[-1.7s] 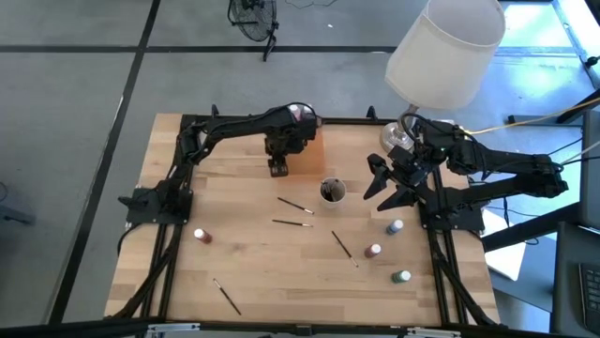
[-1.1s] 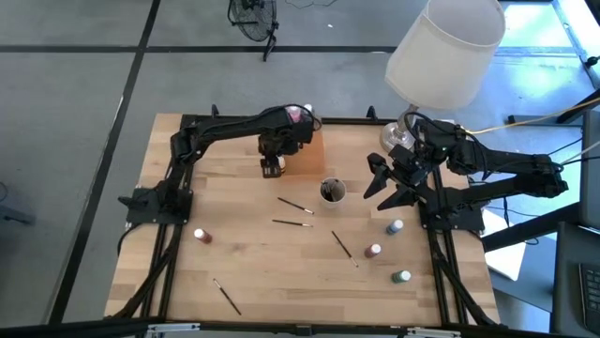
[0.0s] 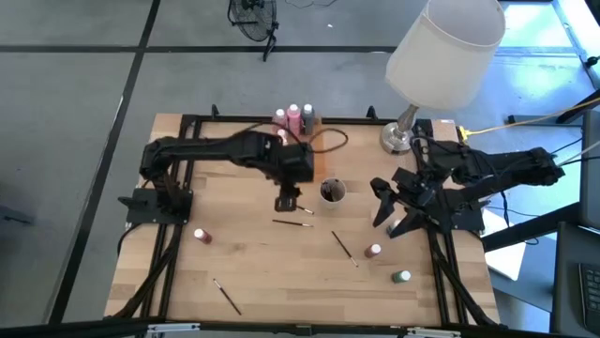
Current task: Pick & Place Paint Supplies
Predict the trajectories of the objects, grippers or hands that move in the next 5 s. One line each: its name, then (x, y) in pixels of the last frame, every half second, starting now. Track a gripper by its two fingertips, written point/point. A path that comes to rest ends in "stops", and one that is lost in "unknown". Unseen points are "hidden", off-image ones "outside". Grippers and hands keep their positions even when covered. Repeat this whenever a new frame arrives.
robot's left gripper: (301, 182)/(300, 193) (304, 203)/(302, 211) (308, 210)/(304, 217) (308, 210)/(304, 219) (307, 206)/(303, 217) (308, 205)/(304, 215) (297, 207)/(295, 217) (293, 214)/(291, 225) (270, 217)/(267, 229) (262, 214)/(260, 227) (254, 215)/(254, 230)
robot's right gripper: (389, 237)/(373, 227) (396, 251)/(379, 240) (394, 251)/(378, 241) (393, 250)/(377, 239) (391, 249)/(376, 237) (391, 249)/(376, 238) (393, 251)/(377, 240) (393, 252)/(378, 241) (391, 261)/(375, 249) (346, 253)/(338, 239) (334, 260)/(332, 246)

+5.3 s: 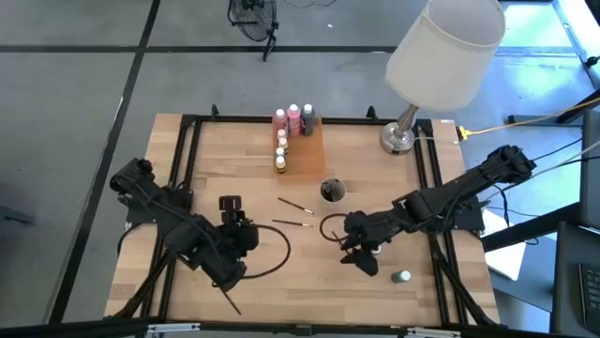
robot's left gripper: (252, 221)/(252, 235) (252, 221)/(253, 236) (259, 225)/(261, 240) (269, 233)/(271, 248) (269, 234)/(270, 250) (267, 236)/(268, 252) stops
robot's right gripper: (341, 262)/(341, 250) (355, 272)/(356, 260) (373, 260)/(378, 249) (373, 264)/(380, 249) (370, 261)/(380, 245) stops

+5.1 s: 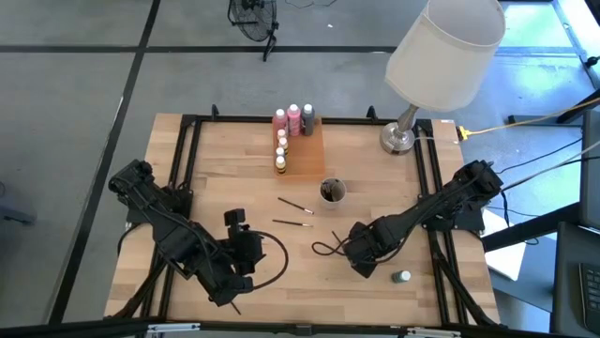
small red paint bottle with white cap: hidden hidden hidden hidden hidden (342, 230) (337, 212) (327, 169) (318, 136) (312, 133) (311, 133)
robot's left gripper: (263, 238)/(265, 253) (263, 236)/(265, 251) (260, 232)/(263, 247) (261, 230)/(265, 245) (265, 224)/(268, 239) (282, 218)/(285, 233) (283, 213)/(286, 227) (274, 206)/(279, 220) (269, 198)/(276, 211) (266, 194)/(274, 207) (260, 172)/(268, 184)
robot's right gripper: (369, 260)/(378, 246) (369, 256)/(376, 247) (371, 256)/(376, 249) (367, 257)/(372, 249) (353, 246)/(358, 237) (347, 238)/(350, 228) (341, 221)/(344, 211) (329, 174)/(332, 166) (317, 135)/(320, 127) stops

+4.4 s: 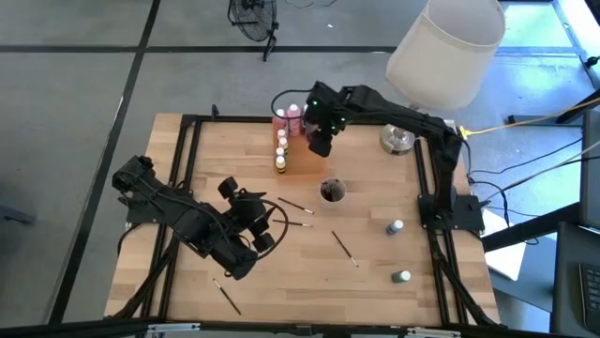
robot's left gripper: (266, 194)/(274, 206) (261, 178)/(270, 190) (259, 167)/(267, 179) stops
robot's right gripper: (315, 138)/(318, 131) (317, 138)/(320, 131) (315, 138)/(318, 130) (313, 140)/(316, 133) (315, 144)/(317, 137) (318, 145)/(321, 138) (318, 149)/(319, 142) (317, 153)/(318, 145) (316, 158)/(318, 149) stops

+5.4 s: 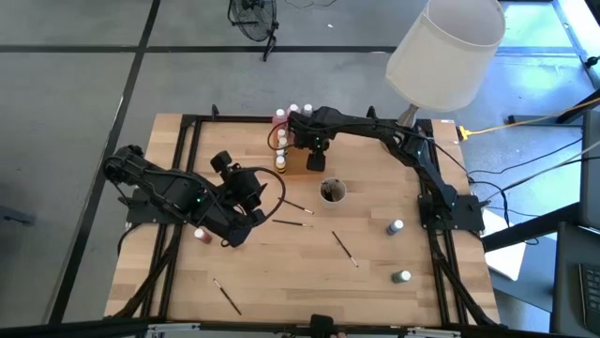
robot's left gripper: (258, 170)/(266, 183) (258, 170)/(266, 183) (258, 170)/(266, 183) (258, 170)/(265, 183) (258, 172)/(266, 185) (258, 178)/(265, 191) (254, 184)/(261, 197) (252, 189)/(255, 203) stops
robot's right gripper: (317, 159)/(319, 146) (318, 162)/(321, 150) (315, 160)/(317, 147) (315, 154)/(317, 141) (309, 147)/(311, 131) (333, 183)/(334, 167) (337, 205)/(344, 190) (349, 187)/(361, 176) (342, 188)/(353, 178) stops

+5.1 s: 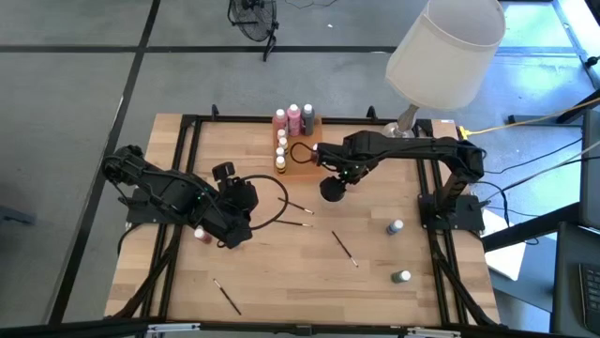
robot's right gripper: (338, 189)/(350, 180) (338, 189)/(350, 180) (338, 191)/(350, 182) (336, 191)/(347, 183) (337, 192)/(348, 184) (337, 191)/(346, 185) (338, 191)/(347, 185) (338, 191)/(347, 185) (338, 193)/(346, 187) (338, 198)/(346, 193) (341, 198)/(345, 196)

